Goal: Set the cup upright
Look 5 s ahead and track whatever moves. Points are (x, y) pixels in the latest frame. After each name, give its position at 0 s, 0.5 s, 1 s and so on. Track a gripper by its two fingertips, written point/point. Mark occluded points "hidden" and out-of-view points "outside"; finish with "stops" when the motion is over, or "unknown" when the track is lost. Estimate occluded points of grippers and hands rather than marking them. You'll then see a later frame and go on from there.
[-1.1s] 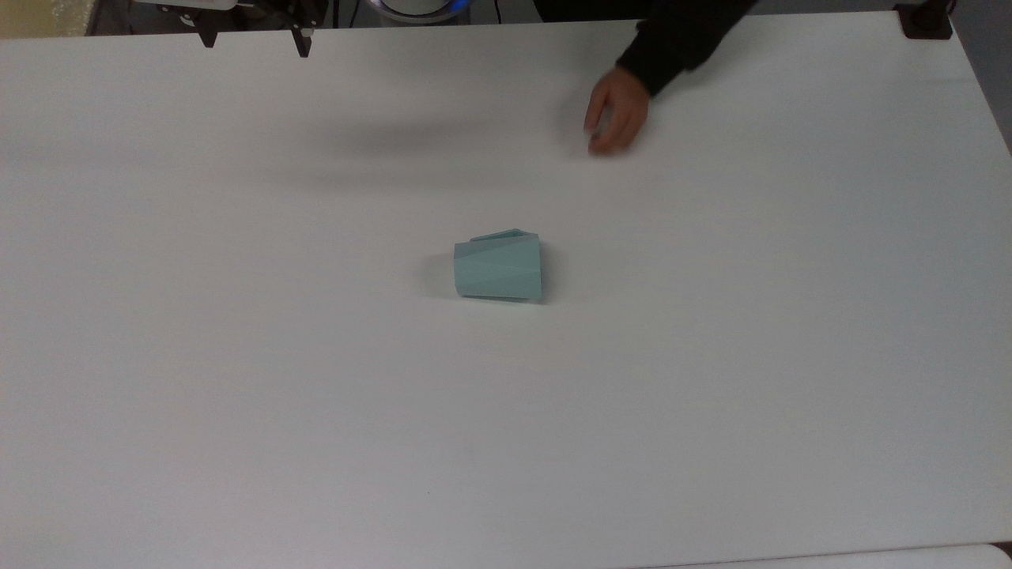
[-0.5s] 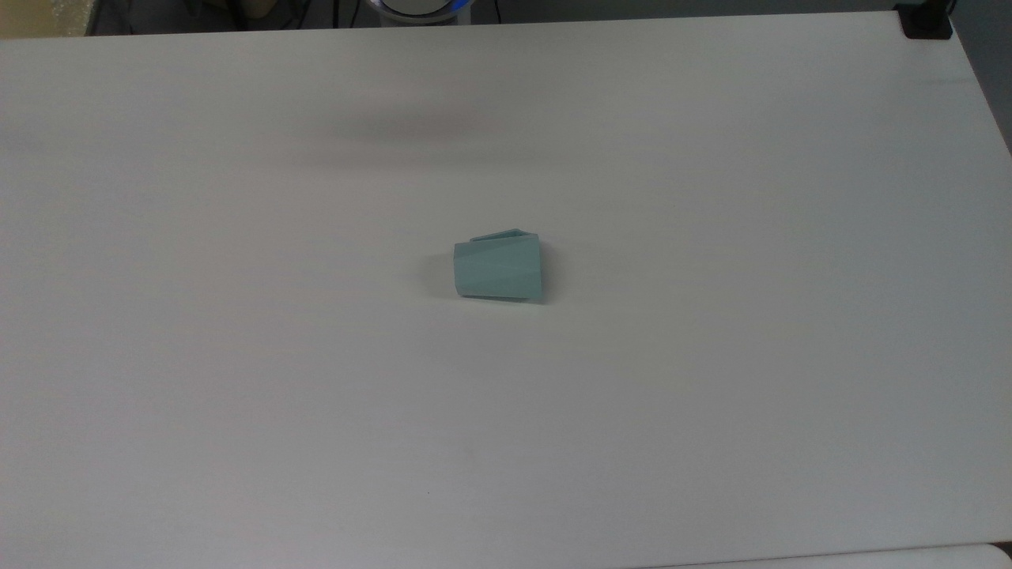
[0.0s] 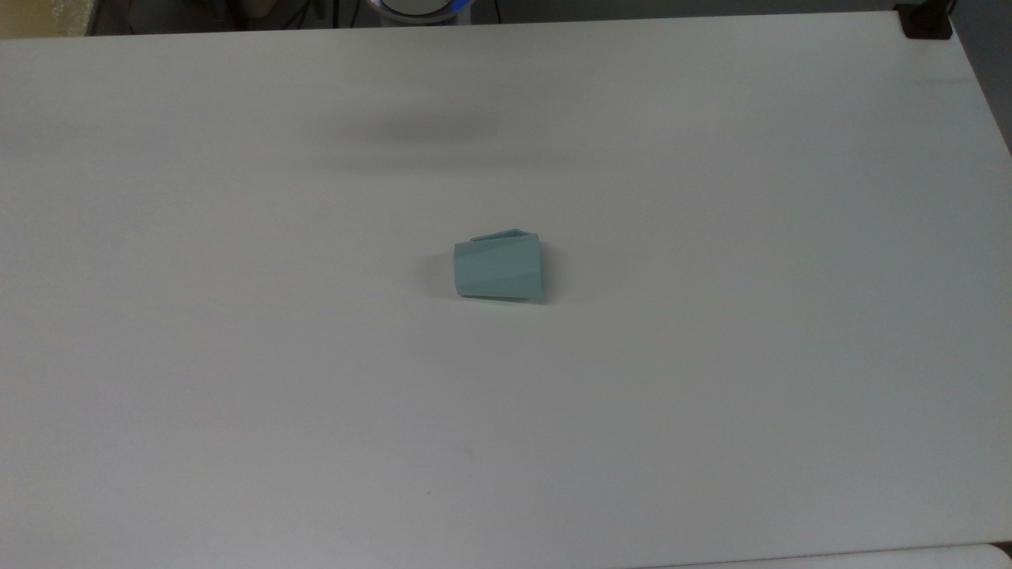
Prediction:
black two-finger gripper: outside (377, 37)/(481, 28) (419, 98)/(515, 102) (487, 159)/(566, 167) (516, 194)/(576, 205) (526, 218)/(572, 236) (526, 219)/(564, 247) (520, 219)/(554, 249) (505, 229)/(538, 258) (484, 241)/(515, 268) (484, 255)/(492, 261)

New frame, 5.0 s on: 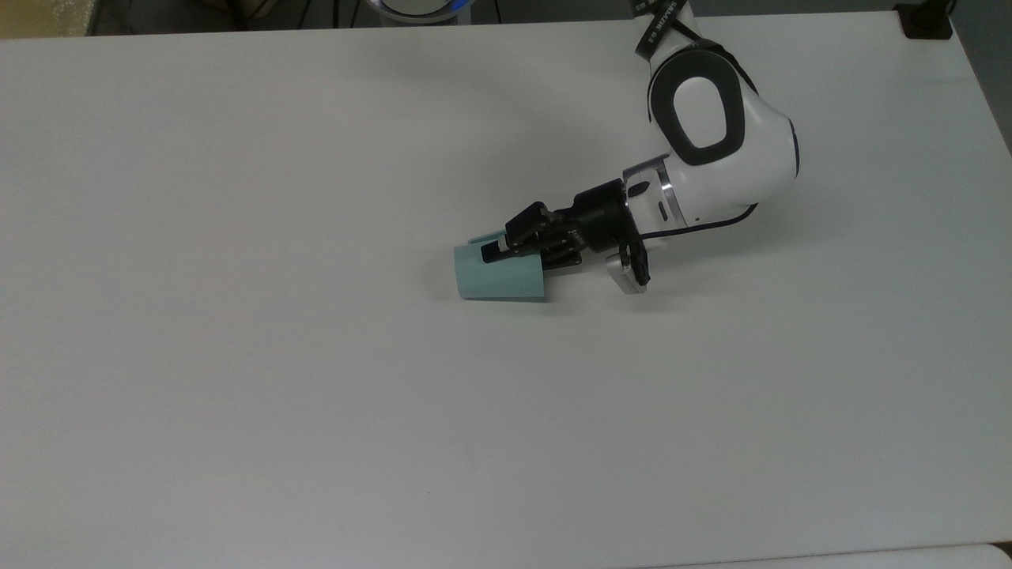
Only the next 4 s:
teal faceted cup: (501, 267) (504, 269) (532, 247) (535, 236) (481, 194) (444, 193) (433, 207) stops
black two-finger gripper: (484, 254)/(492, 261) (487, 259)/(493, 264) (504, 237)/(511, 241) (500, 237)/(506, 240) (444, 201)/(451, 203) (409, 201)/(417, 203) (398, 213)/(416, 215) (356, 182)/(431, 191) (258, 68)/(351, 73)

